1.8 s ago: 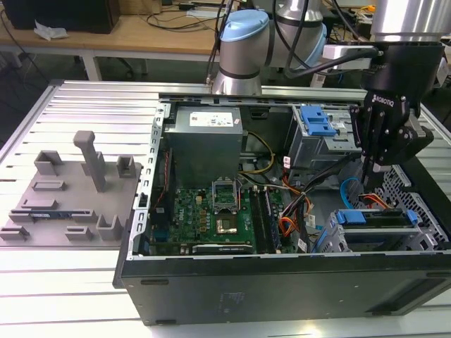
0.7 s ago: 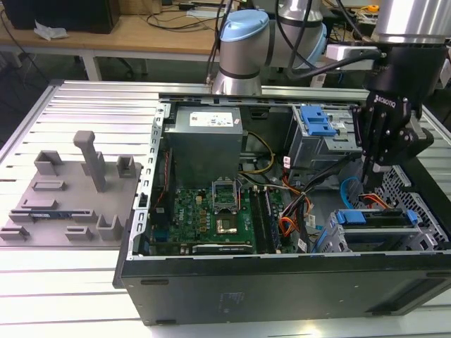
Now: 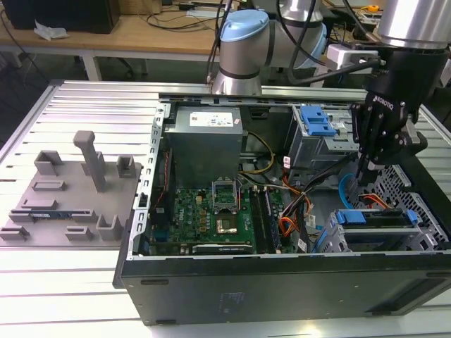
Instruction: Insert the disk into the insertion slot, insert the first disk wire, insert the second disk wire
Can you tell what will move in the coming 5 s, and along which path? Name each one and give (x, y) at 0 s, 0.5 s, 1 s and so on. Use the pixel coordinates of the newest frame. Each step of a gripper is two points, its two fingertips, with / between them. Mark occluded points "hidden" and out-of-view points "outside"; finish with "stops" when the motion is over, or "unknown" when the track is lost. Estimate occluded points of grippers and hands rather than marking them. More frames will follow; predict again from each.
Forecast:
blue SATA cable: (345, 187) (346, 188) (348, 188) (350, 187) (351, 189) (351, 190) stops
gripper: (363, 179)/(365, 181) (365, 181)/(367, 184) (371, 182)/(374, 185) (376, 181)/(378, 184) (375, 181)/(377, 184) (377, 189)/(379, 192) (377, 193)/(379, 196) (379, 196)/(381, 200) (380, 199)/(382, 202) (381, 201)/(383, 204) (382, 202)/(384, 206)

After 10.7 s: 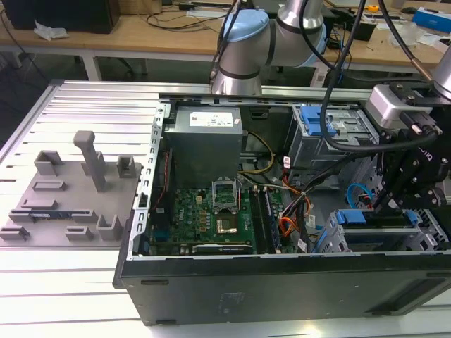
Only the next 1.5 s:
gripper: (381, 209)/(383, 213) (380, 210)/(382, 214) (381, 196)/(391, 213) (388, 177)/(404, 199)

